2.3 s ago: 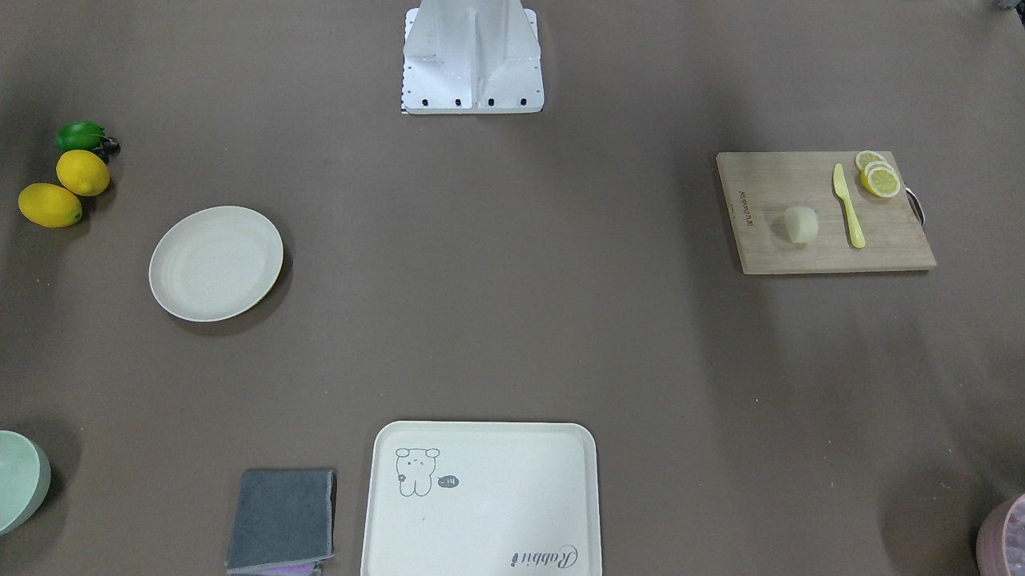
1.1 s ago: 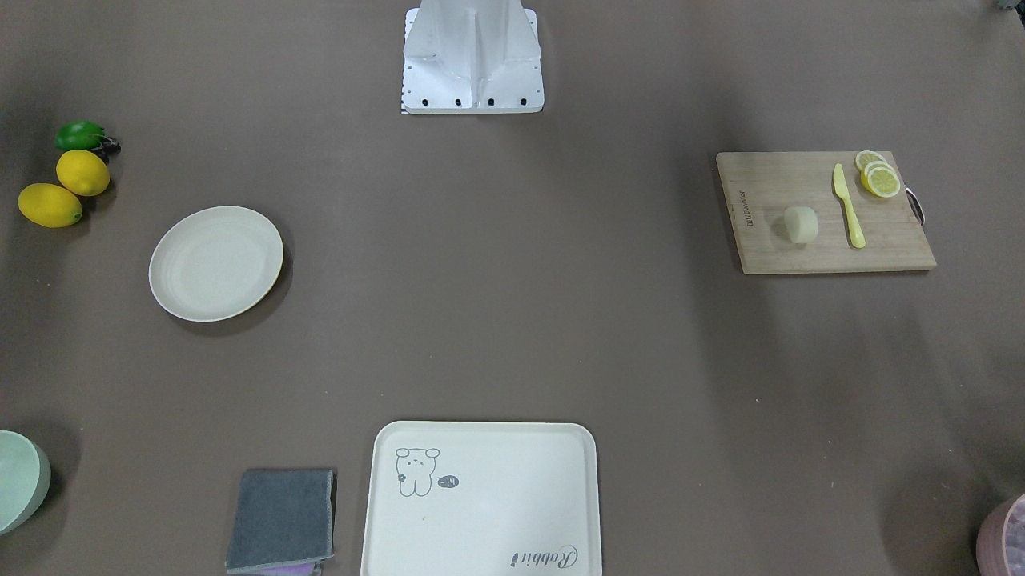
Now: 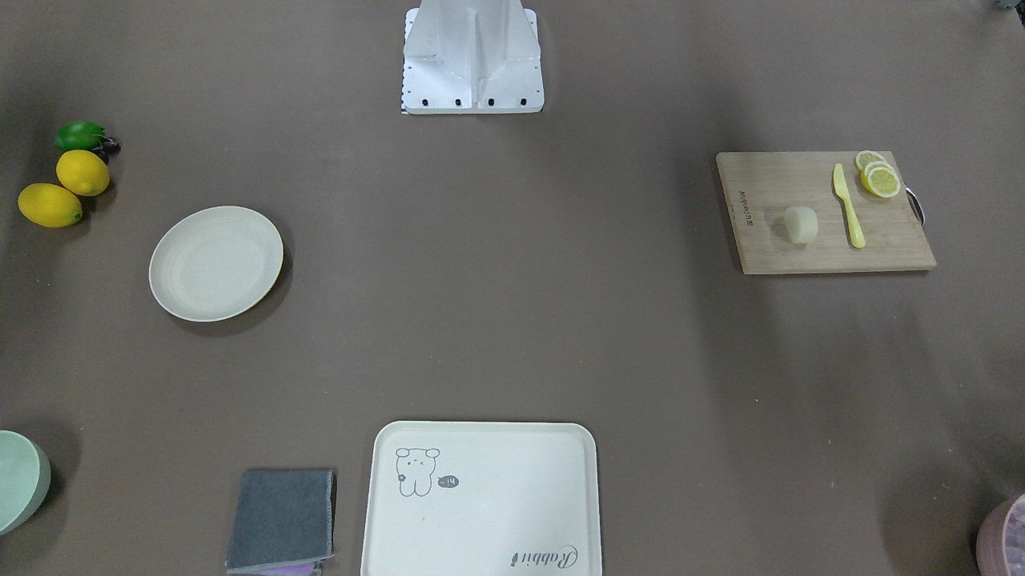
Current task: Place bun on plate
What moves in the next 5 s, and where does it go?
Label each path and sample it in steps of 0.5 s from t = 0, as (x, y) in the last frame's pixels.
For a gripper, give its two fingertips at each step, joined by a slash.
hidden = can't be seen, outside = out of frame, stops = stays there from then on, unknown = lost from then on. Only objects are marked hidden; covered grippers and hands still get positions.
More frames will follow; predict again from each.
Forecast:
round cream plate: (216, 264) (216, 264) (216, 264) (216, 264) (216, 264) (216, 264) (216, 264) (216, 264) (252, 266) (315, 268) (378, 271)
robot's left gripper: outside outside outside outside outside outside outside outside outside outside/(993, 224) (921, 233)/(869, 240)
robot's right gripper: outside outside outside outside (83, 257)/(25, 269) (157, 263)/(115, 271) (168, 274)/(131, 282) (166, 278)/(140, 283) (160, 281)/(157, 282) (204, 290)/(201, 291) (312, 278)/(309, 278)

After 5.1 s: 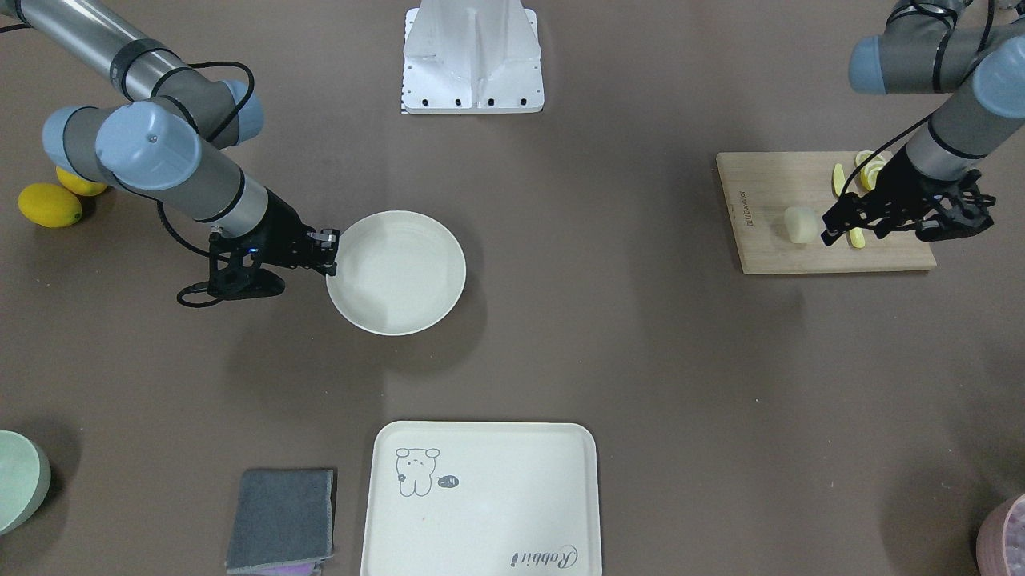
round cream plate: (396, 272) (412, 268) (428, 263) (442, 259) stops
pale steamed bun: (799, 224) (801, 225) (803, 225) (795, 227) (729, 241) (663, 254) (564, 260) (479, 255) (469, 251) stops
robot's left gripper: (894, 234)/(842, 240) (844, 227)/(797, 232) (830, 224)/(794, 228) (828, 226)/(806, 228) (786, 237)/(769, 238) (671, 257)/(652, 259) (550, 264)/(530, 266) (491, 257)/(472, 259) (482, 252)/(462, 254) (487, 249)/(457, 253) (504, 254)/(452, 258)
robot's right gripper: (334, 272)/(332, 272) (372, 257)/(370, 258) (381, 253)/(378, 253) (391, 254)/(379, 256) (353, 259)/(302, 266) (180, 272)/(125, 284) (69, 265)/(11, 279) (53, 259)/outside (52, 258)/outside stops

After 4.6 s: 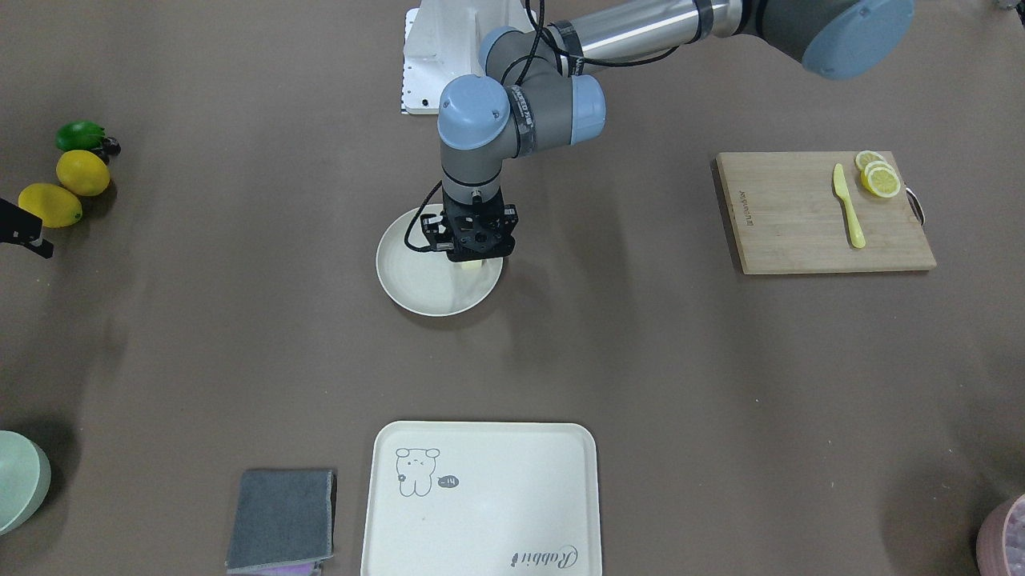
robot's left gripper: (488, 249)/(456, 253) (518, 256)/(462, 260) (741, 269)/(674, 263) outside/(979, 230) outside outside outside outside outside outside outside
robot's right gripper: (52, 254)/outside (44, 252)/outside outside outside outside outside outside outside outside outside outside

